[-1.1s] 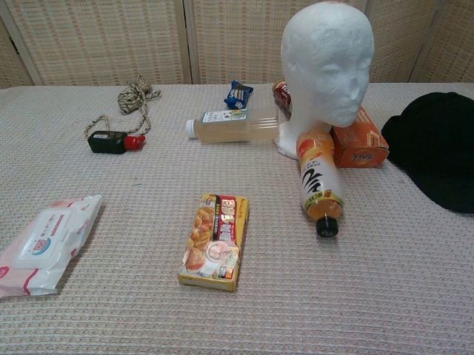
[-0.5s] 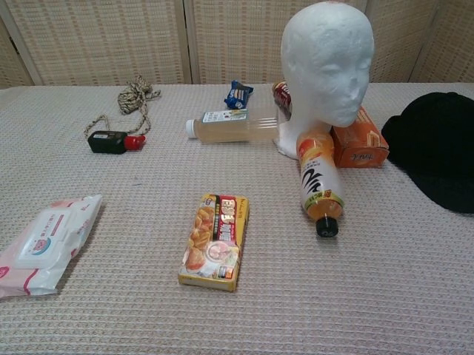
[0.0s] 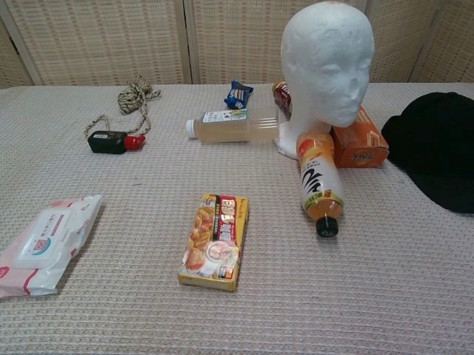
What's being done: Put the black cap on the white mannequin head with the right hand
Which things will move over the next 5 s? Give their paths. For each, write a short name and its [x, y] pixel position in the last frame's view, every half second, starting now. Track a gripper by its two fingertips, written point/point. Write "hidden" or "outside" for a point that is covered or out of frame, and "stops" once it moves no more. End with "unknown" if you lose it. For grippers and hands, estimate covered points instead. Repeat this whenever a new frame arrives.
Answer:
black cap: [441, 146] [441, 146] [441, 146] [441, 146] [440, 145] [440, 132] [442, 105] [443, 75] [416, 31] [352, 6] [340, 23]

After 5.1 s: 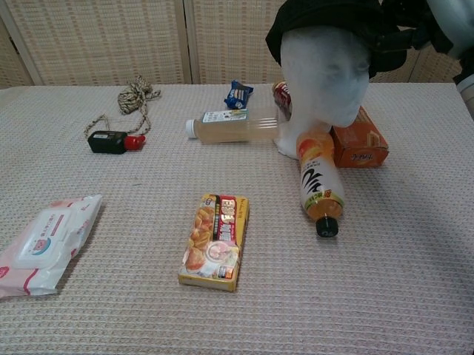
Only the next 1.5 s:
black cap: [338, 26] [341, 36] stops
right gripper: [370, 43]/[370, 35] [398, 50]/[416, 12] [454, 41]/[473, 7] outside

